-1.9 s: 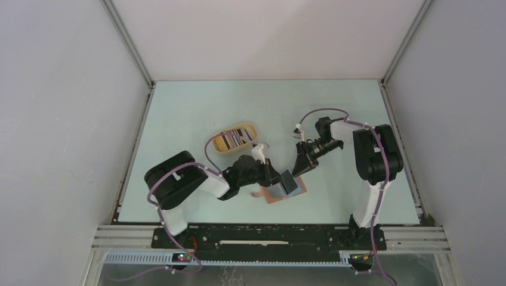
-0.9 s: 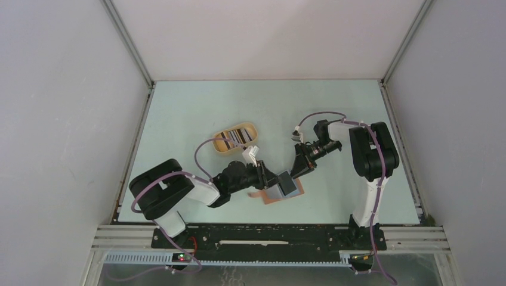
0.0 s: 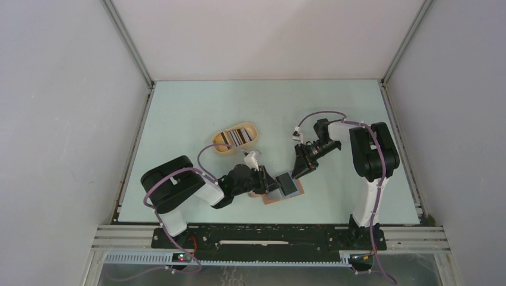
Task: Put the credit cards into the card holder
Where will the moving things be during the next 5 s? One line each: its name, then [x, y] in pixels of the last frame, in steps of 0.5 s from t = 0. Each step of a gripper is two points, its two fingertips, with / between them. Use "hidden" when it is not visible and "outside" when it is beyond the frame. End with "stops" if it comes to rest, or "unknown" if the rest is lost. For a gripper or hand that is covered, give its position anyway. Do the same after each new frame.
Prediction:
robot's left gripper: [277, 184]/[280, 184] [278, 184]/[281, 184] [279, 184]/[282, 184] [280, 183]/[283, 183] [280, 179]/[283, 179] [276, 180]/[280, 179] [275, 179]/[280, 178] [275, 179]/[280, 177] [273, 179]/[278, 178] [269, 178]/[274, 177] [260, 175]/[266, 175]
robot's right gripper: [292, 176]/[295, 177] [291, 178]/[294, 178] [291, 179]/[293, 179] [287, 181]/[289, 182] [286, 180]/[288, 181] [285, 180]/[287, 181] [284, 180]/[286, 181] [285, 181]/[285, 181] [286, 181]/[286, 181] [281, 186]/[281, 186] [282, 179]/[282, 179]

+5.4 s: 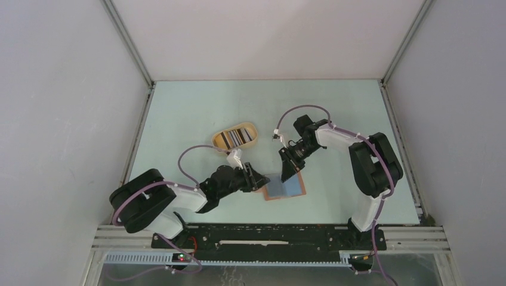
robot's left gripper: [263, 180]/[269, 179] [267, 181]/[272, 180] [267, 181]/[272, 180] [270, 180]/[276, 180] [257, 160]/[265, 163] [226, 159]/[242, 162] [227, 159]/[243, 161] [227, 158]/[242, 160] [226, 157]/[241, 159] [227, 159]/[240, 160] [238, 170]/[240, 169]
robot's right gripper: [282, 181]/[283, 180] [282, 181]/[283, 181] [283, 182]/[284, 182] [284, 183]/[286, 182] [283, 185]/[283, 171] [278, 196]/[272, 178] [273, 187]/[268, 170] [272, 189]/[268, 173] [273, 190]/[269, 177] stops

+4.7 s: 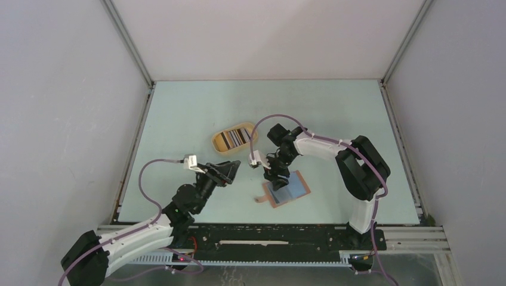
robot's left gripper: [230, 161]/[238, 160] [244, 180]/[244, 180] [261, 178]/[261, 178] [266, 181]/[266, 181] [269, 183]/[269, 183] [269, 183]/[269, 183] [269, 183]/[269, 183] [267, 186]/[267, 186] [274, 185]/[274, 185] [280, 184]/[280, 184] [294, 179]/[295, 179]
robot's right gripper: [274, 190]/[271, 181] [275, 189]/[272, 180] [275, 188]/[273, 180] [275, 188]/[273, 180] [275, 188]/[273, 181] [276, 189]/[273, 181] [276, 189]/[273, 181] [276, 189]/[273, 181] [276, 189]/[273, 181] [282, 178]/[279, 163] [296, 179]/[295, 174]

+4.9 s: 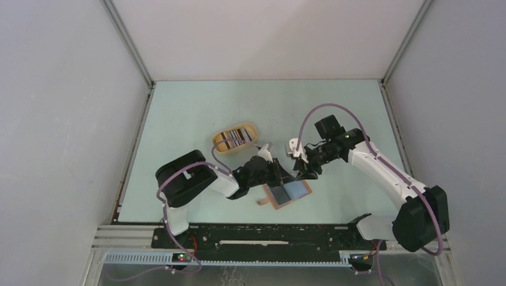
robot's left gripper: [293, 179]/[294, 179] [292, 179]/[294, 179] [278, 177]/[282, 177] [260, 163]/[267, 164] [232, 134]/[249, 134] [223, 119]/[240, 116] [216, 131]/[230, 125] stops
robot's right gripper: [295, 179]/[294, 170] [298, 189]/[298, 189] [299, 185]/[299, 185] [296, 177]/[296, 174] [291, 161]/[291, 143] [278, 148]/[282, 138] [245, 126]/[251, 123] [236, 130]/[246, 128] [235, 132]/[247, 130] [232, 132]/[247, 130] [230, 133]/[246, 132]

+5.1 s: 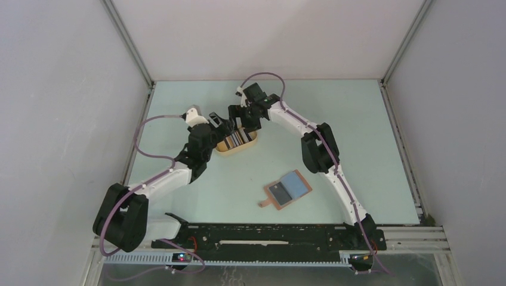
robot's right gripper: [230, 134]/[245, 133] [228, 137]/[242, 137] [229, 139]/[240, 140] [230, 138]/[240, 139] [233, 136]/[241, 138] [237, 136]/[243, 137] [239, 137]/[244, 138] [240, 137]/[244, 138] [242, 137]/[245, 137] stops

